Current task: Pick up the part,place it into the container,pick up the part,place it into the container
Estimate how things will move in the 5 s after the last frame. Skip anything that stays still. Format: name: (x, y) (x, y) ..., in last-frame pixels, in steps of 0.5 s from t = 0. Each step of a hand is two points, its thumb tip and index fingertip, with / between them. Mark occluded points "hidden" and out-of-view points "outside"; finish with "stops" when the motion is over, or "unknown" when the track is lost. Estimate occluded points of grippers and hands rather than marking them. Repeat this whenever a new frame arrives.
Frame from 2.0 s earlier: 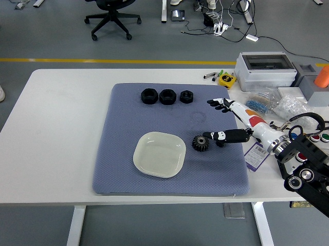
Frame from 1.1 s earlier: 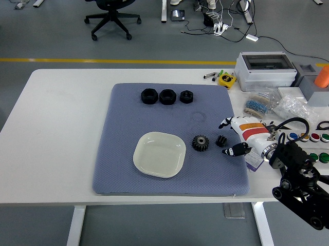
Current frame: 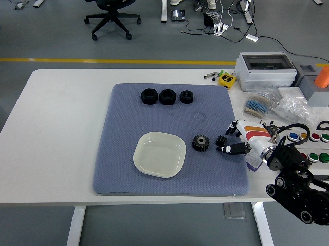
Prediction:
small black gear: (222, 141) (222, 141) (222, 142) (222, 144) (222, 141) (215, 131) (187, 136) (169, 148) (172, 150) (175, 150) (175, 150)
five-fingered robot hand: (216, 148)/(226, 134) (212, 143)/(224, 133) (214, 146)/(222, 142) (216, 149)/(223, 144) (216, 146)/(223, 140) (209, 135)/(215, 130) (180, 142)/(186, 135) (160, 156)/(164, 138) (163, 153)/(165, 120) (177, 145)/(180, 111) (195, 153)/(193, 125)

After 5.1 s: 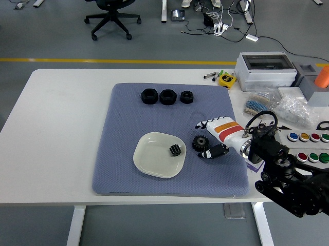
large black gear: (200, 143) (202, 142) (200, 139) (191, 130) (162, 141) (152, 156) stops
five-fingered robot hand: (198, 155)/(195, 128) (199, 149)/(199, 134) (198, 148)/(198, 132) (188, 139)/(189, 122) (162, 150)/(160, 131) (161, 163)/(146, 133) (164, 144)/(155, 101) (176, 112)/(180, 63) (246, 76)/(259, 49) (280, 75)/(297, 56) (279, 81)/(289, 58)

